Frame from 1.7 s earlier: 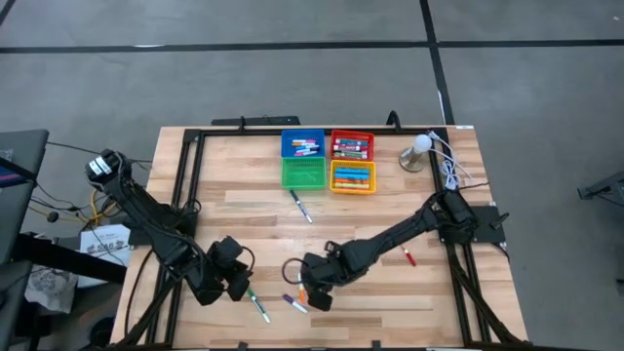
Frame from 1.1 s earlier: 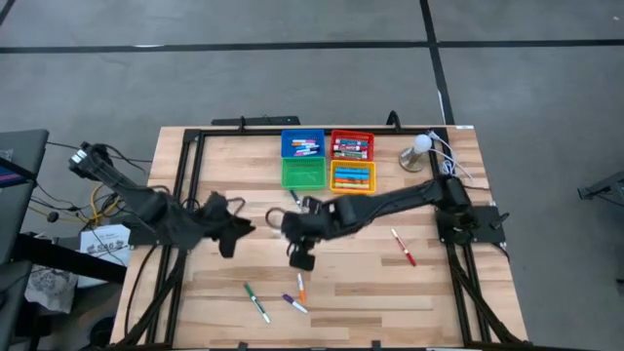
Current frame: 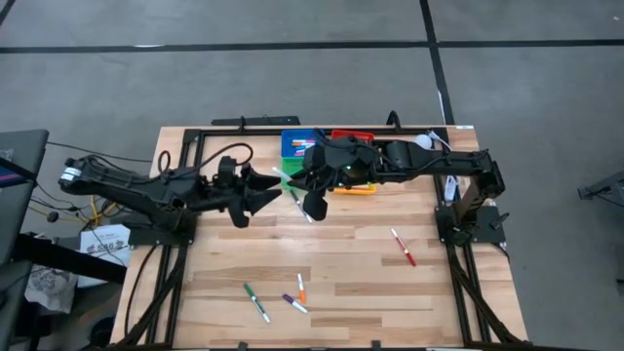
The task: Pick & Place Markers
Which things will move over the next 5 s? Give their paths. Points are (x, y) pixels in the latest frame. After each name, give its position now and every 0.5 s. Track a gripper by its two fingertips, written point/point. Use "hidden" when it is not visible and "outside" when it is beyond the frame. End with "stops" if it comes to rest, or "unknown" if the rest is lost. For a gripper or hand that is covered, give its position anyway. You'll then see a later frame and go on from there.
white marker with yellow cap: (287, 178) (287, 173) (287, 173) (290, 167) (289, 165) (287, 166) (284, 170) (281, 174) (281, 175) (282, 177) (286, 175)
robot's left gripper: (282, 180)/(281, 192) (287, 175)/(286, 187) (288, 173)/(288, 185) (280, 176)/(280, 187) (278, 163)/(278, 174) (283, 161)/(282, 171) (288, 159)/(287, 170) (287, 159)/(286, 167) (287, 162)/(286, 164) stops
robot's right gripper: (291, 182)/(292, 180) (290, 180)/(291, 178) (291, 179)/(291, 176) (295, 170)/(295, 168) (294, 170)/(295, 168) (292, 171)/(292, 168) (290, 176)/(291, 173) (285, 181)/(286, 179) (283, 184)/(284, 181) (283, 188)/(284, 183) (307, 193)/(308, 179)

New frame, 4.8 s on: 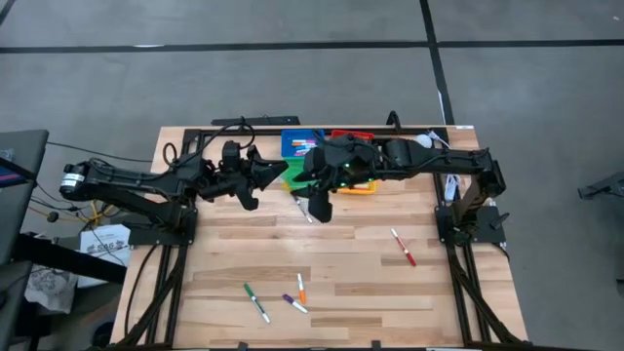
white marker with yellow cap: (282, 177) (293, 171) (304, 164) (315, 146) (296, 136) (294, 138) (294, 140) (294, 145) (294, 145) (309, 148) (312, 149)
robot's left gripper: (288, 164)/(288, 165) (291, 158)/(292, 159) (312, 149)/(313, 150) (324, 134)/(325, 135) (317, 121)/(318, 122) (320, 131)/(321, 132) (313, 133)/(313, 134) (313, 142)/(313, 143) (313, 142)/(313, 144) (314, 144)/(316, 147) (315, 122)/(317, 129)
robot's right gripper: (293, 192)/(295, 182) (335, 199)/(334, 185) (348, 187)/(348, 173) (380, 182)/(380, 170) (404, 172)/(405, 161) (418, 161)/(420, 152) stops

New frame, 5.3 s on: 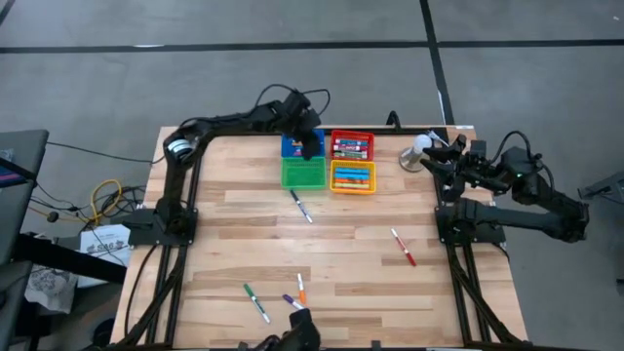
robot's left gripper: (318, 139)/(321, 145) (319, 142)/(322, 147) (319, 147)/(321, 153) (315, 140)/(318, 146) (301, 180)/(305, 185) (287, 248)/(293, 252) (286, 275)/(291, 281) (295, 275)/(292, 285) (303, 278)/(298, 286) (303, 283)/(296, 289) (304, 284)/(296, 290)

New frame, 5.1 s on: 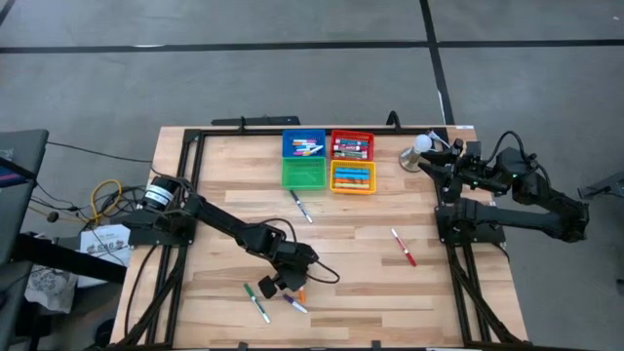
white marker with orange cap: (301, 288) (300, 288) (300, 288) (303, 279) (310, 266) (315, 254) (320, 242) (318, 237) (316, 233) (318, 215) (312, 176)
robot's left gripper: (304, 284)/(297, 290) (305, 286)/(297, 291) (302, 287)/(299, 289) (303, 280)/(302, 282) (311, 269)/(311, 272) (313, 255)/(313, 257) (319, 244)/(320, 245) (326, 238)/(327, 239) (323, 241)/(324, 243) (319, 216)/(320, 218) (313, 163)/(314, 165)

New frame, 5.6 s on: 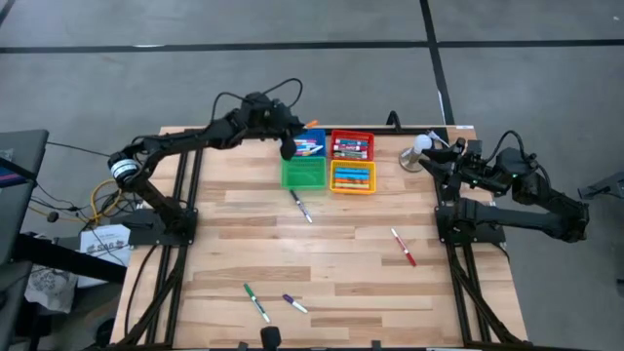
white marker with orange cap: (305, 128) (311, 137) (308, 139) stops
robot's left gripper: (306, 127)/(307, 130) (311, 138)/(311, 140) (308, 139)/(309, 141) (307, 145)/(307, 147) (303, 145)/(304, 147) (304, 146)/(305, 148) (305, 145)/(306, 149) (307, 125)/(309, 131) (298, 173)/(299, 179) (293, 227)/(295, 232) (295, 271)/(298, 273)

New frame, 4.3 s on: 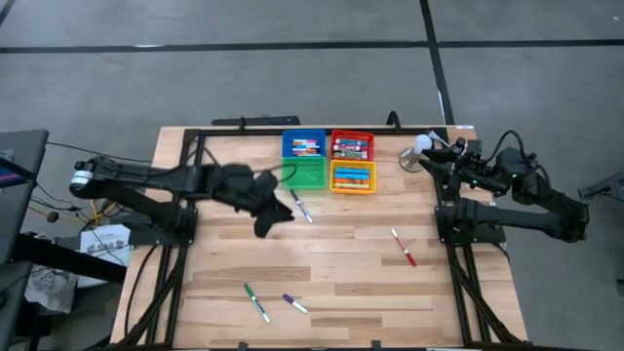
robot's left gripper: (293, 211)/(294, 216) (291, 252)/(294, 255) (297, 289)/(301, 291) (302, 278)/(306, 278) (312, 278)/(316, 277) (305, 288)/(311, 288) (311, 306)/(317, 306) (291, 320)/(298, 317) (293, 312)/(300, 309) stops

